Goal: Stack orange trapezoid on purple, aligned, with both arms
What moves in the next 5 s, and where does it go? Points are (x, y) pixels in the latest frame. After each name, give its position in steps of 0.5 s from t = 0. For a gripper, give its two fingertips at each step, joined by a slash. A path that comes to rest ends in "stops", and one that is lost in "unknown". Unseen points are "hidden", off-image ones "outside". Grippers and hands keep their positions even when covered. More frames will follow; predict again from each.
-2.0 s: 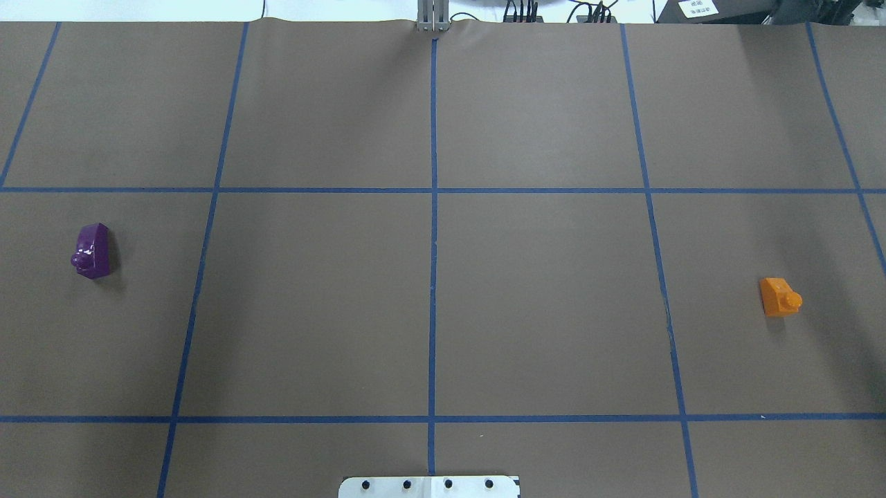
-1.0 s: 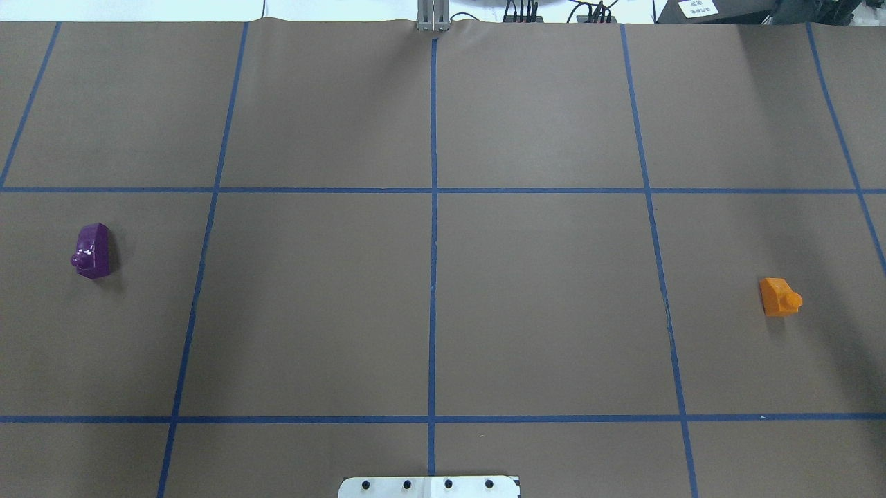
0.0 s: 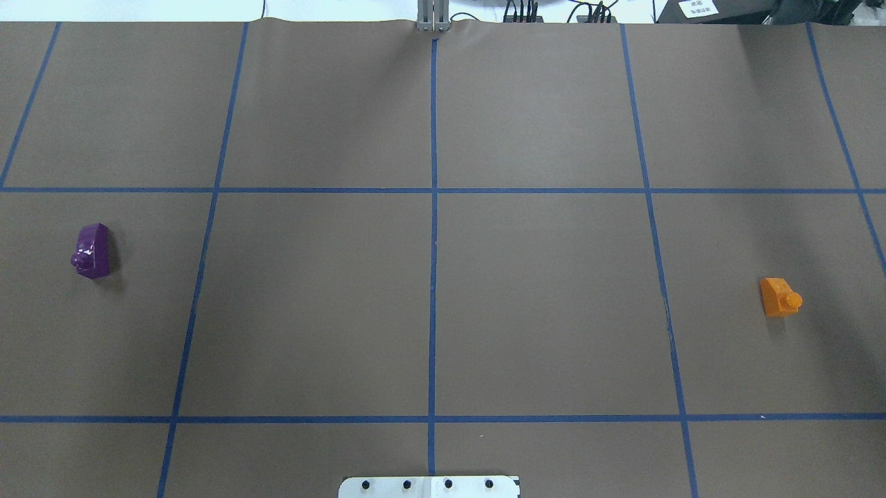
purple trapezoid block: (91, 250) (91, 250) (91, 250) (91, 250) (95, 248) (113, 233) (131, 218) (194, 201) hidden hidden hidden
robot's left gripper: outside outside (16, 211)/(75, 209) (43, 250)/(98, 246) (59, 264)/(111, 261) (74, 265)/(110, 264) (104, 244)/(123, 244) (180, 213)/(199, 212) (314, 225)/(334, 225) (397, 246)/(416, 247) (420, 269)/(439, 271)
robot's right gripper: outside (865, 146)/outside (838, 148)/(885, 122) stops

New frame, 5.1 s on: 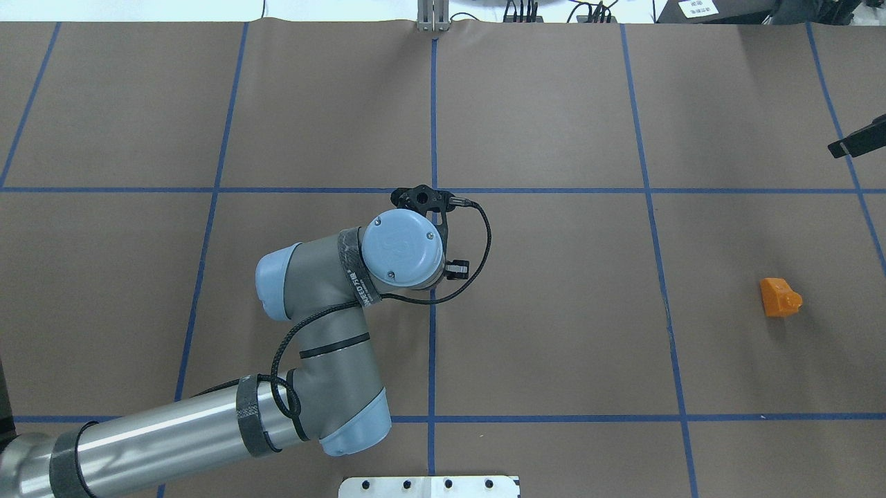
robot's left gripper: (420, 271)/(439, 272) (420, 277)/(439, 279) (421, 280)/(440, 282) (422, 283)/(441, 285) (422, 285)/(441, 287) (416, 284)/(449, 288) (403, 256)/(458, 262) (262, 208)/(320, 226) (115, 168)/(169, 195) (95, 164)/(150, 192) (93, 165)/(148, 193)
robot's right gripper: (834, 151)/(881, 124) (834, 150)/(881, 124) (834, 151)/(881, 124) (835, 152)/(882, 125) (835, 152)/(882, 126) (835, 152)/(882, 126) (825, 159)/(873, 138) (808, 206)/(857, 198) (792, 259)/(843, 259) (763, 287)/(811, 287) (764, 295)/(790, 294)

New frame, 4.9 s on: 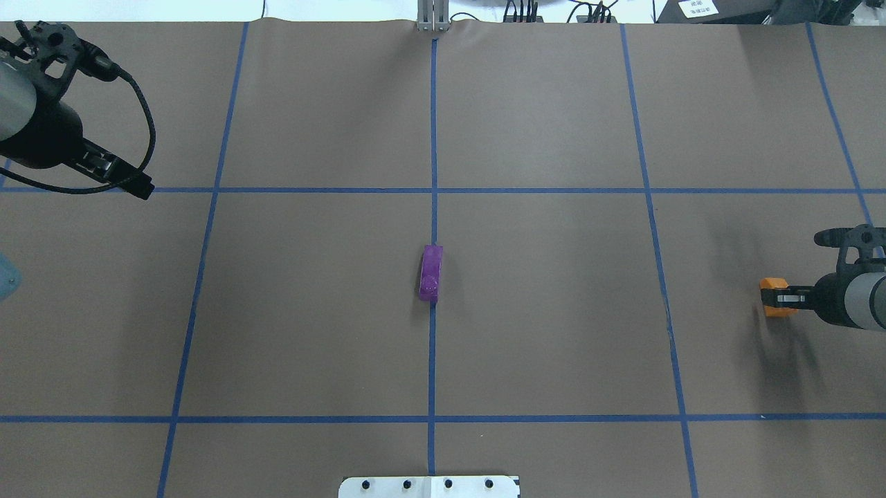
orange trapezoid block: (778, 296) (773, 295) (755, 287) (679, 241) (585, 218) (481, 244) (434, 263) (433, 267) (432, 272) (432, 277) (433, 281)
robot's left gripper: (93, 165)/(148, 193) (93, 165)/(148, 193) (71, 183)/(130, 206) outside/(42, 212) outside outside outside stops
robot's right gripper: (763, 294)/(792, 294) (766, 295)/(788, 295) (748, 287)/(766, 286) (670, 239)/(688, 240) (571, 208)/(591, 209) (464, 236)/(485, 239) (425, 254)/(445, 258) (425, 265)/(445, 268) (423, 268)/(443, 271) (424, 271)/(444, 274) (424, 276)/(444, 278)

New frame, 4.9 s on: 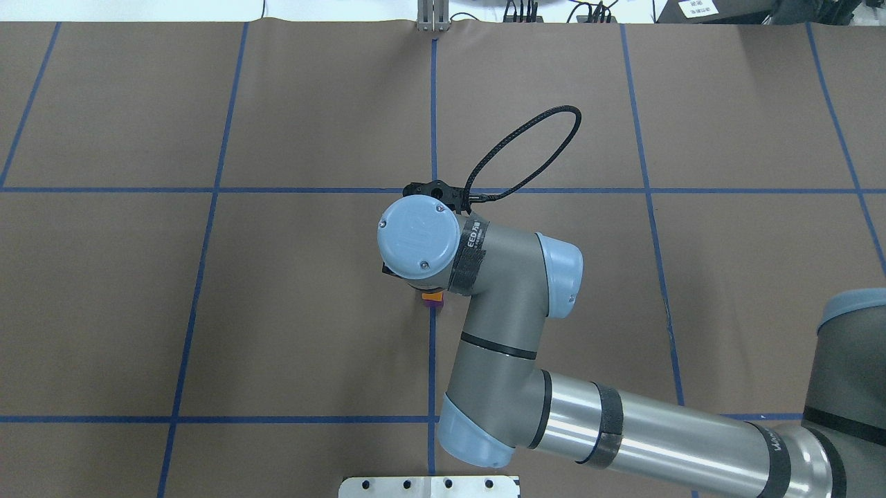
robot's right gripper: (424, 275)/(444, 278) (425, 279)/(444, 280) (424, 282)/(443, 283) (415, 282)/(452, 284) (403, 269)/(457, 270) (455, 207)/(515, 208) (627, 152)/(686, 142) (872, 129)/outside outside outside outside

